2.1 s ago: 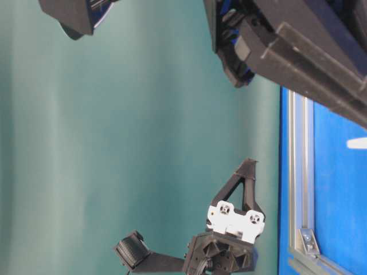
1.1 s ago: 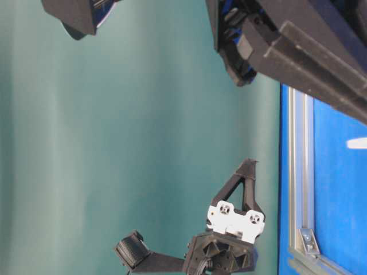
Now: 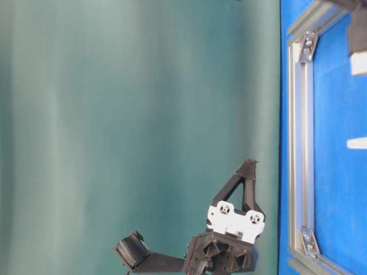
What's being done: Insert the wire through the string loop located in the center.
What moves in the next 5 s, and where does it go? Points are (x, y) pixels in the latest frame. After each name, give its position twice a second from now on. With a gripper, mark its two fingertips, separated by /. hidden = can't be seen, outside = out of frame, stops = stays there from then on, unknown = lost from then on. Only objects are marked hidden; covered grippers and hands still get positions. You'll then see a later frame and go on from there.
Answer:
black wire with USB plug: (358, 46) (333, 75) (334, 75) (337, 75) (337, 75) (340, 79) (357, 100) hidden hidden hidden hidden
left gripper: (249, 160)/(253, 161) (249, 160)/(253, 161) (249, 160)/(253, 161) (249, 160)/(253, 161) (249, 160)/(252, 161) (245, 160)/(248, 162) (245, 160)/(249, 162) (247, 161)/(250, 162) (249, 162)/(253, 163) (269, 172)/(273, 173) (305, 189)/(311, 191)
right gripper: (358, 7)/(365, 6) (334, 45)/(341, 43) (335, 45)/(342, 44) (337, 44)/(344, 43) (338, 44)/(345, 43) (341, 48)/(348, 47) (357, 67)/(363, 66) (366, 121)/(366, 121) (366, 136)/(366, 136) stops

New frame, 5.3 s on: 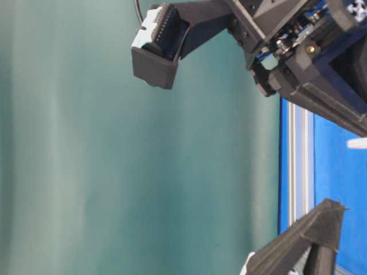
left gripper: (331, 201)/(339, 205) (327, 195)/(335, 199) (322, 190)/(345, 207) (355, 178)/(366, 200) (360, 174)/(366, 195) (364, 170)/(366, 190) (366, 167)/(366, 185) (366, 170)/(366, 182) (366, 173)/(366, 178) (366, 174)/(366, 179) outside
right gripper: (366, 136)/(366, 136) (366, 136)/(366, 136) (366, 136)/(366, 136) (366, 136)/(366, 136) (366, 136)/(366, 136) (366, 136)/(366, 136) (366, 136)/(366, 136) (366, 136)/(366, 136) (366, 135)/(366, 135) (364, 137)/(366, 119) (360, 139)/(366, 117)

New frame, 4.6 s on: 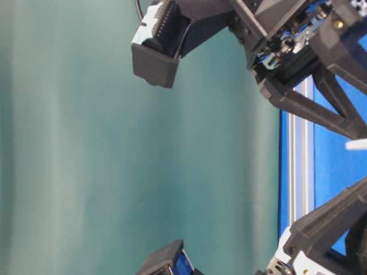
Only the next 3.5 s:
right gripper: (363, 137)/(366, 115) (360, 139)/(366, 117) (360, 139)/(366, 117) (360, 139)/(366, 117) (358, 139)/(366, 118) (349, 140)/(366, 120) (324, 139)/(354, 120) (293, 135)/(333, 119)

